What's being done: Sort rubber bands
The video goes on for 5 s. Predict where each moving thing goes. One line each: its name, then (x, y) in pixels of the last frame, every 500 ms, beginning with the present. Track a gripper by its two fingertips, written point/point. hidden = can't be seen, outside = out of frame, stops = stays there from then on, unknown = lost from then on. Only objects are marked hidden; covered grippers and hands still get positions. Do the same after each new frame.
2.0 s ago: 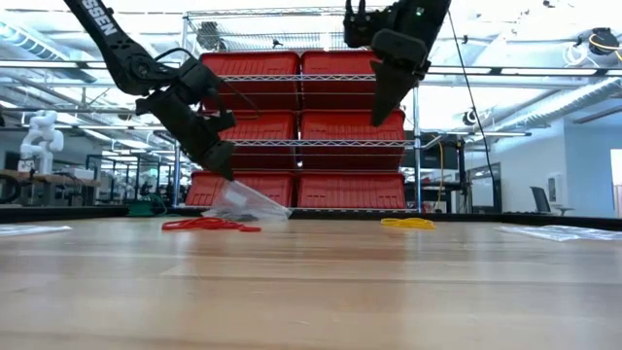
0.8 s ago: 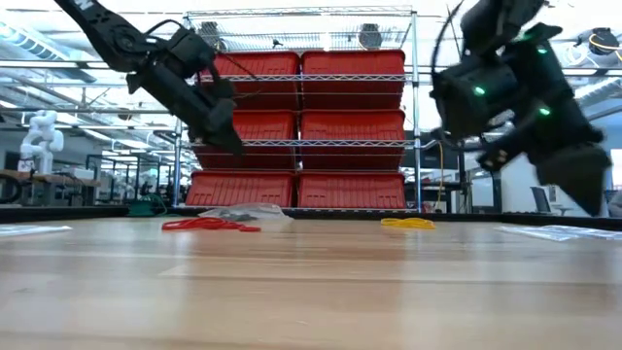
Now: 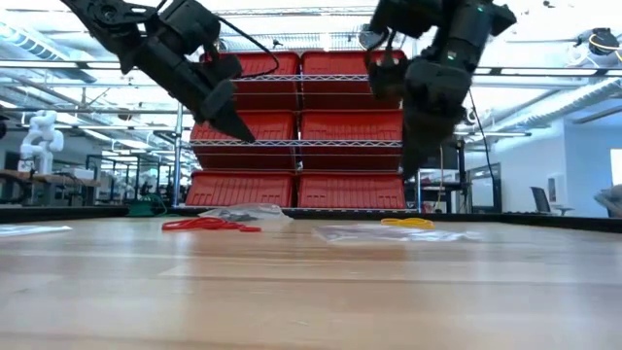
empty clear zip bag with white label: (393, 233) (393, 233) (418, 234) (426, 235) (434, 235) (439, 235) (441, 235) (440, 235) (437, 235) (437, 235) (445, 235)
robot's left gripper: (251, 139)/(251, 139) (255, 134)/(255, 134) (255, 134)/(255, 134) (255, 134)/(255, 134) (255, 134)/(255, 134) (255, 134)/(255, 134) (254, 135)/(254, 135) (254, 135)/(254, 135) (254, 135)/(254, 135) (245, 151)/(245, 151) (244, 150)/(244, 150)
robot's right gripper: (402, 179)/(402, 179) (371, 214)/(371, 214) (462, 232)/(462, 232) (391, 193)/(391, 193) (397, 236)/(397, 236) (409, 197)/(409, 197) (442, 215)/(442, 215) (478, 230)/(478, 230) (431, 166)/(431, 166) (459, 223)/(450, 220) (429, 244)/(426, 239)

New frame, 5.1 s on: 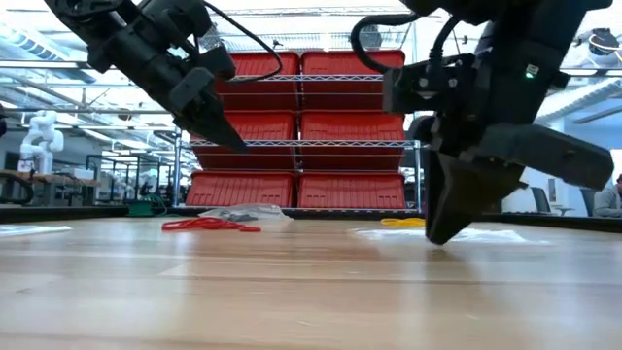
empty clear zip bag with white label: (447, 235) (429, 194) (359, 154) (347, 155) (340, 153) (341, 169) (344, 232) stops
robot's left gripper: (245, 151)/(245, 151) (267, 154)/(267, 150) (290, 114)/(289, 105) (299, 81)/(294, 67) (298, 93)/(296, 82) (298, 89)/(295, 78) (298, 96)/(295, 88) (273, 121)/(272, 121) (254, 150)/(254, 150) (255, 149)/(255, 148) (261, 139)/(260, 138)
robot's right gripper: (431, 235)/(430, 234) (404, 158)/(404, 158) (354, 97)/(354, 97) (341, 99)/(341, 99) (335, 94)/(335, 94) (333, 92)/(333, 92) (333, 91)/(333, 91) (335, 157)/(335, 158) (317, 235)/(317, 231) (311, 228)/(311, 227) (308, 165)/(308, 165)

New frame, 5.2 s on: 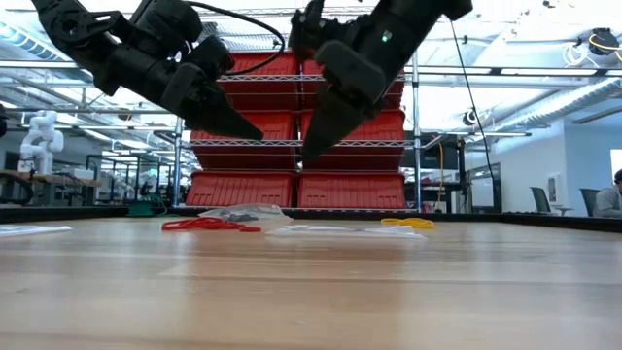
empty clear zip bag with white label: (343, 231) (343, 231) (338, 219) (328, 181) (323, 161) stops
robot's left gripper: (262, 137)/(261, 137) (262, 137)/(261, 136) (263, 135)/(263, 134) (263, 106)/(262, 105) (269, 102)/(263, 97) (277, 111)/(271, 104) (280, 111)/(277, 107) stops
robot's right gripper: (304, 159)/(304, 159) (304, 235)/(309, 227) (306, 234)/(306, 234) (308, 111)/(308, 111) (304, 103)/(304, 103) (302, 101)/(302, 101) (305, 103)/(305, 103) (307, 106)/(309, 107) (287, 95)/(294, 104) (289, 111)/(291, 114) (297, 114)/(298, 114)

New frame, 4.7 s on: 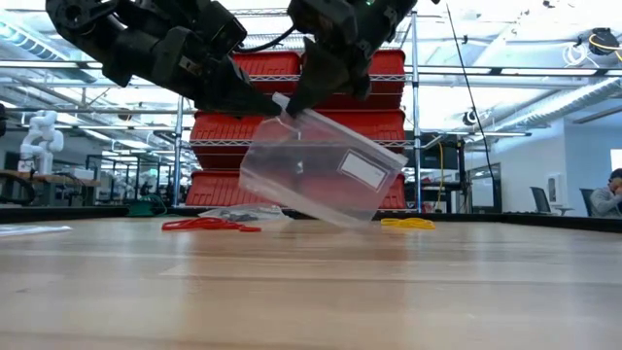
robot's right gripper: (292, 112)/(292, 113) (309, 113)/(310, 114) (346, 130)/(347, 130) (381, 142)/(382, 142) (400, 146)/(400, 147) (412, 148)/(413, 149) (364, 91)/(367, 99) (312, 114)/(312, 114) (311, 123)/(311, 123) (303, 139)/(303, 139) (288, 128)/(288, 128)

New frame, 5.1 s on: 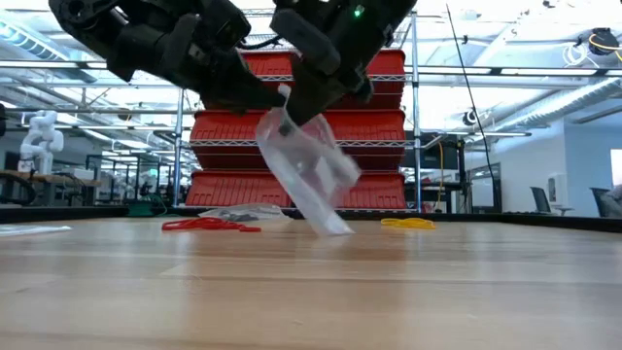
empty clear zip bag with white label: (309, 163) (304, 147) (294, 151) (289, 149) (272, 146) (300, 138) (282, 131) (274, 124) (270, 117) (284, 119) (311, 117)
robot's left gripper: (286, 102)/(286, 102) (291, 86)/(291, 86) (294, 85)/(294, 85) (294, 83)/(294, 83) (295, 80)/(295, 80) (295, 82)/(295, 82) (298, 66)/(298, 66) (299, 67)/(299, 67) (301, 61)/(300, 61) (300, 66)/(300, 66) (300, 67)/(299, 67)
robot's right gripper: (284, 132)/(284, 132) (294, 127)/(294, 127) (286, 151)/(286, 151) (274, 132)/(274, 132) (253, 119)/(272, 131) (307, 109)/(328, 119) (284, 90)/(299, 102) (264, 92)/(269, 97) (250, 94)/(251, 95) (269, 105)/(269, 105) (315, 131)/(315, 131)

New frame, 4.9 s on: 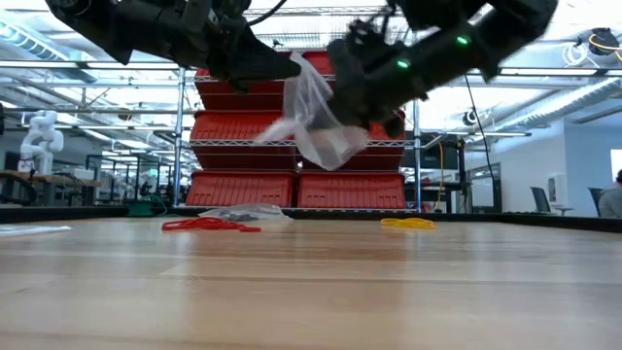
empty clear zip bag with white label: (314, 119) (300, 111) (297, 118) (309, 137) (320, 143) (323, 148) stops
robot's left gripper: (299, 68)/(299, 68) (298, 70)/(298, 70) (298, 71)/(298, 71) (298, 70)/(298, 70) (295, 81)/(295, 81) (290, 83)/(290, 83) stops
robot's right gripper: (310, 129)/(310, 129) (302, 116)/(305, 118) (302, 119)/(315, 137) (322, 53)/(329, 78) (395, 93)/(407, 99) (428, 192)/(443, 191) (428, 221)/(439, 220) (431, 219)/(431, 219) (429, 209)/(431, 209) (428, 214)/(435, 214) (428, 215)/(436, 215)

